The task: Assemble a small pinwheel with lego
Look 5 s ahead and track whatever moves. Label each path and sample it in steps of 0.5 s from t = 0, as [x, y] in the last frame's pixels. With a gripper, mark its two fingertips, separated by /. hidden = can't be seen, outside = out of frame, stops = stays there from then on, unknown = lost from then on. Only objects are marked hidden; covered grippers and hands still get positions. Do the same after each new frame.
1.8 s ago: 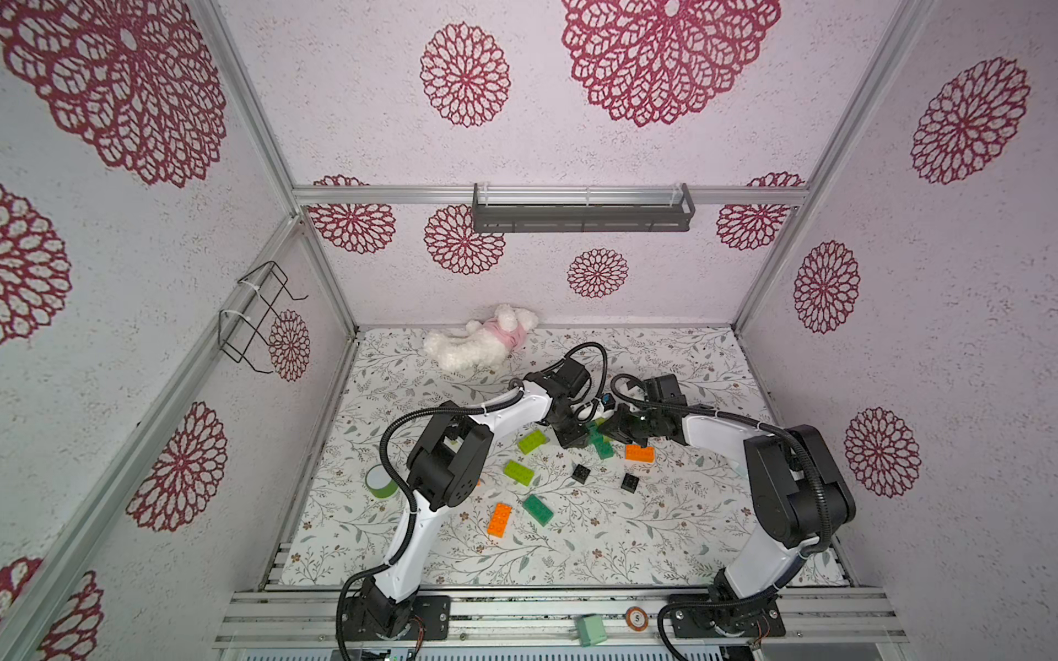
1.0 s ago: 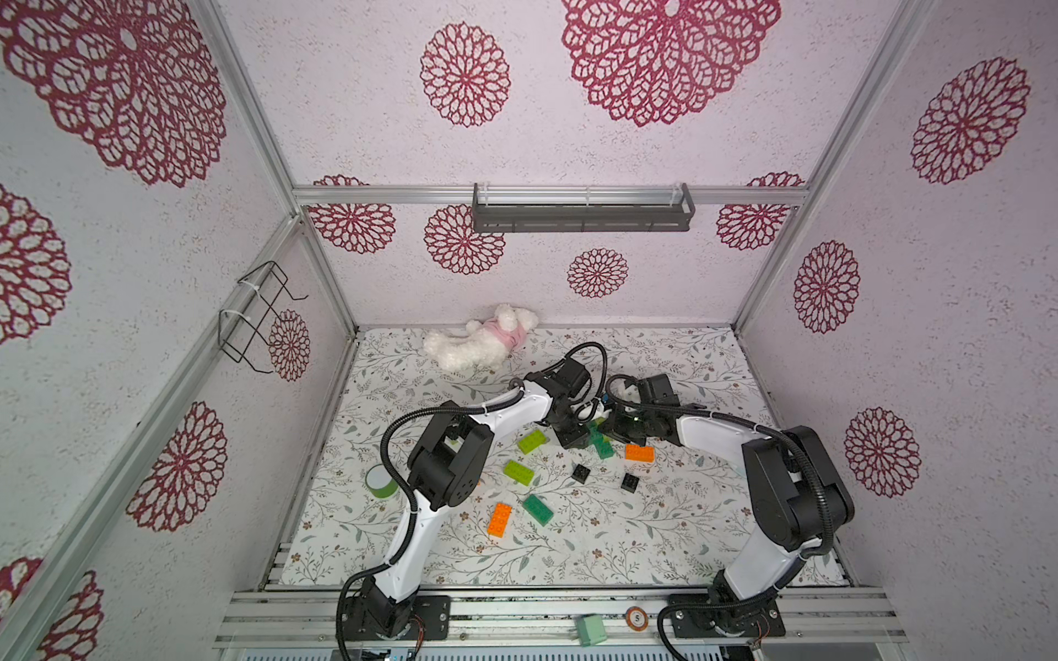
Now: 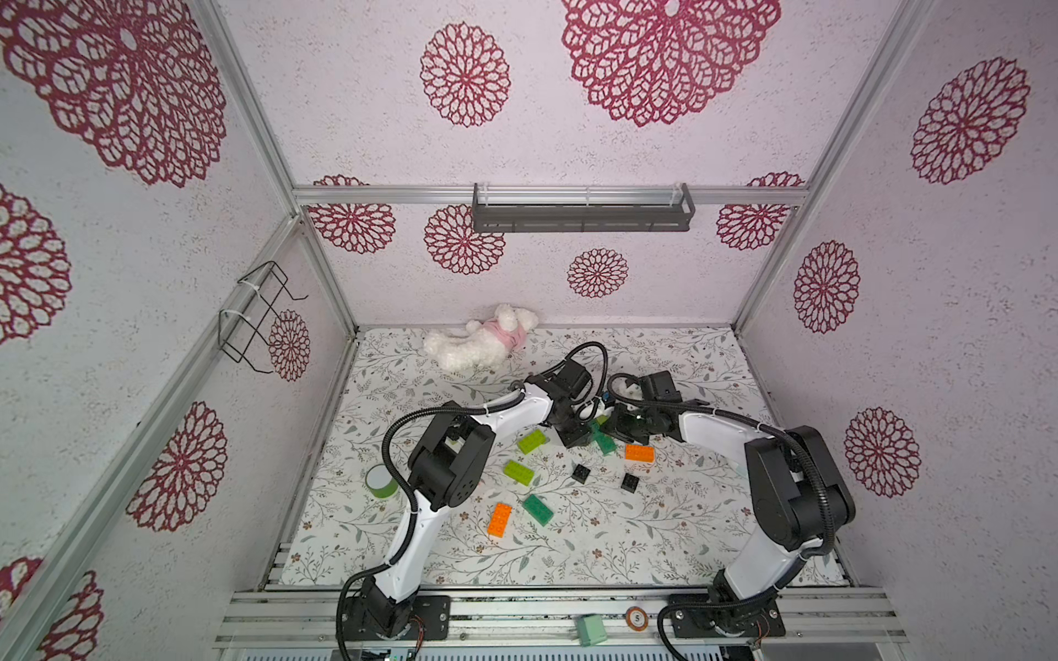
robot's left gripper: [582, 434]/[589, 445] [582, 431]/[588, 442] [582, 427]/[589, 439] [583, 426]/[591, 439] [583, 424]/[592, 438] [571, 421]/[590, 449] [548, 395]/[576, 419] [519, 381]/[550, 393] [515, 378]/[546, 390] [512, 379]/[543, 390] [494, 366]/[529, 372]
robot's right gripper: [599, 429]/[601, 430] [593, 430]/[597, 432] [598, 428]/[600, 430] [603, 427]/[606, 429] [600, 422]/[604, 424] [593, 407]/[597, 408] [592, 410]/[595, 412] [592, 414]/[599, 416] [595, 415]/[600, 417] [594, 415]/[599, 417] [598, 408]/[610, 409]

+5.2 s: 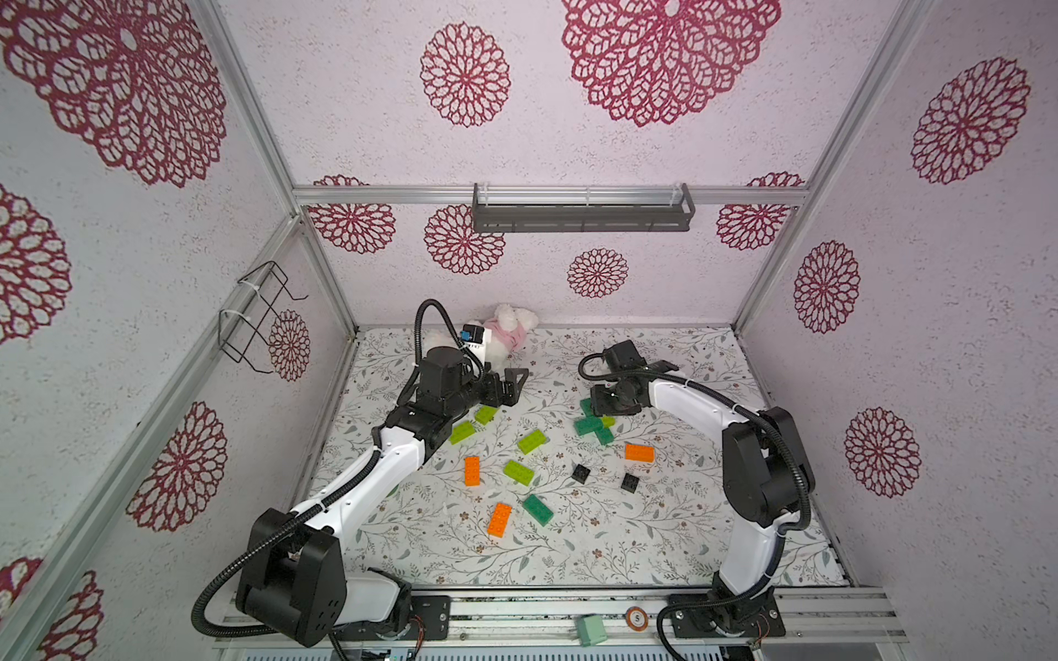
robot's left gripper: [491, 366]/[527, 372] [491, 371]/[527, 377] [492, 374]/[527, 379] [492, 374]/[528, 380] [492, 374]/[527, 380] [486, 375]/[523, 380] [448, 397]/[485, 385] [455, 477]/[495, 467] [464, 480]/[490, 472] [462, 481]/[483, 476] [464, 480]/[478, 476]
robot's right gripper: [591, 408]/[612, 407] [593, 416]/[614, 414] [597, 413]/[616, 412] [602, 413]/[614, 412] [603, 415]/[613, 414] [604, 417]/[613, 416] [589, 395]/[614, 395] [599, 414]/[635, 418] [594, 421]/[628, 427] [592, 423]/[624, 431] [584, 423]/[617, 431]

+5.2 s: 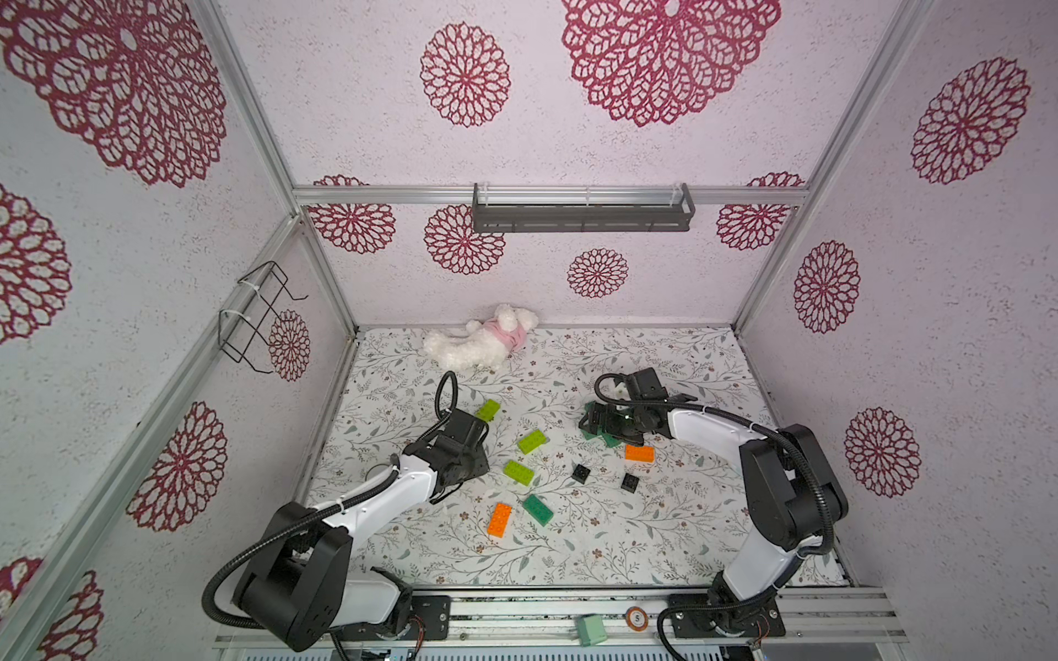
robot's left gripper: [466, 466]/[479, 461] [483, 440]/[496, 436] [486, 438]/[499, 434] [485, 432]/[499, 429] [531, 440]/[545, 441] [568, 442]/[581, 444] [572, 446]/[585, 448] stops
robot's right gripper: [581, 425]/[613, 434] [593, 421]/[627, 429] [586, 425]/[618, 434] [569, 427]/[600, 437] [579, 412]/[606, 424] [594, 410]/[600, 413] [594, 413]/[599, 415] [595, 417]/[597, 418] [595, 418]/[596, 418] stops

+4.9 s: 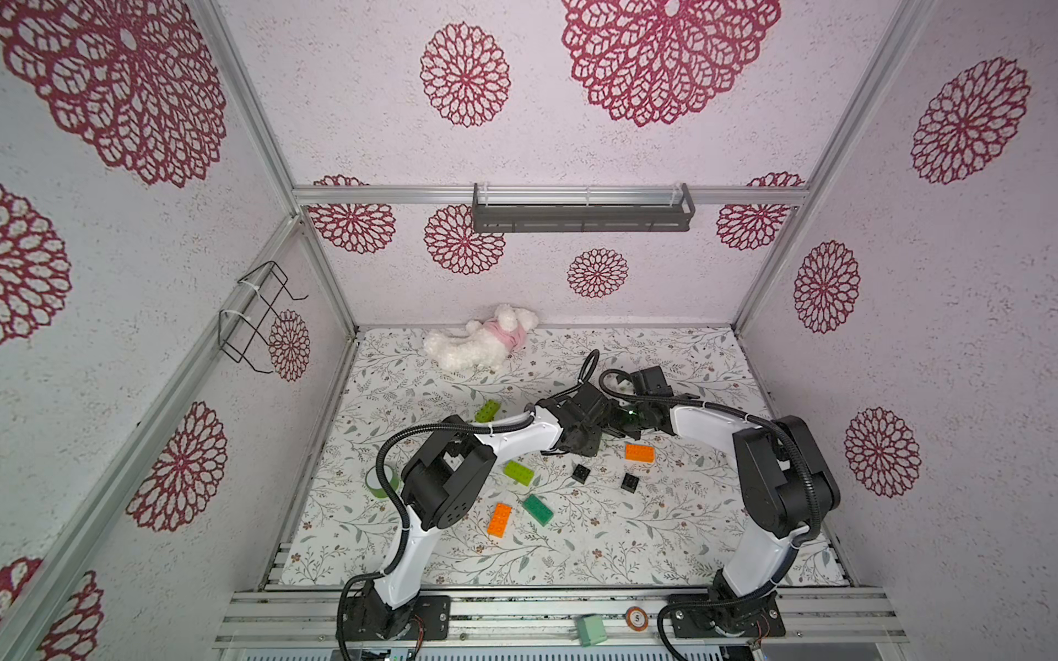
orange lego brick: hidden hidden hidden hidden [585, 440] [585, 440] [584, 441] [582, 441] hidden hidden [562, 424]
robot's left gripper: [579, 443]/[592, 445] [578, 442]/[592, 446] [575, 444]/[595, 449] [568, 447]/[594, 453] [537, 420]/[574, 426] [474, 431]/[516, 429] [454, 455]/[492, 444] [459, 452]/[496, 441] [457, 450]/[494, 438] [462, 458]/[496, 446] [495, 483]/[529, 473]
robot's right gripper: [592, 426]/[593, 426] [592, 426]/[594, 426] [594, 428]/[595, 428] [594, 428]/[595, 429] [589, 422]/[594, 424] [583, 411]/[606, 420] [579, 430]/[612, 440] [570, 433]/[601, 445] [550, 428]/[580, 440] stops

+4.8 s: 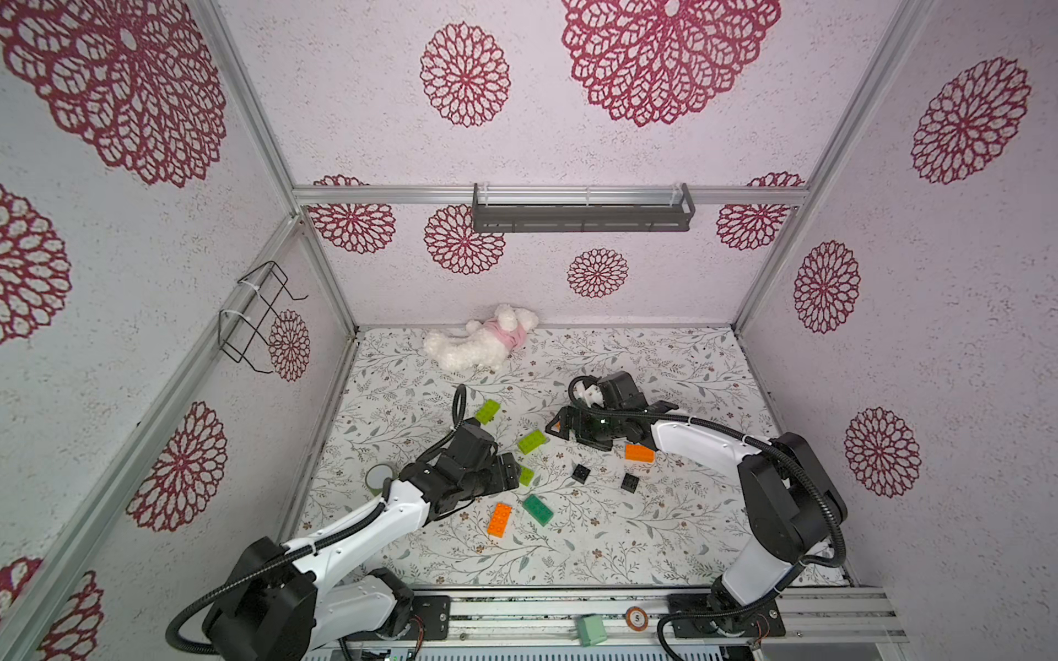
lime lego brick: [517, 473] [521, 473] [526, 469] hidden hidden hidden hidden hidden [511, 435] [519, 431] hidden
robot's left gripper: [485, 480]/[519, 470] [503, 477]/[534, 465] [516, 458]/[544, 450] [516, 472]/[544, 467] [519, 476]/[536, 473] [517, 477]/[532, 474] [499, 474]/[513, 470] [496, 463]/[510, 459] [503, 459]/[516, 456] [531, 444]/[545, 445] [544, 462]/[557, 467]
robot's right gripper: [547, 430]/[576, 439] [565, 414]/[594, 422] [583, 401]/[613, 411] [586, 392]/[617, 402] [586, 392]/[617, 403] [584, 384]/[614, 394] [571, 396]/[601, 404] [572, 409]/[602, 418] [566, 417]/[595, 428] [570, 401]/[599, 412] [580, 401]/[609, 412]

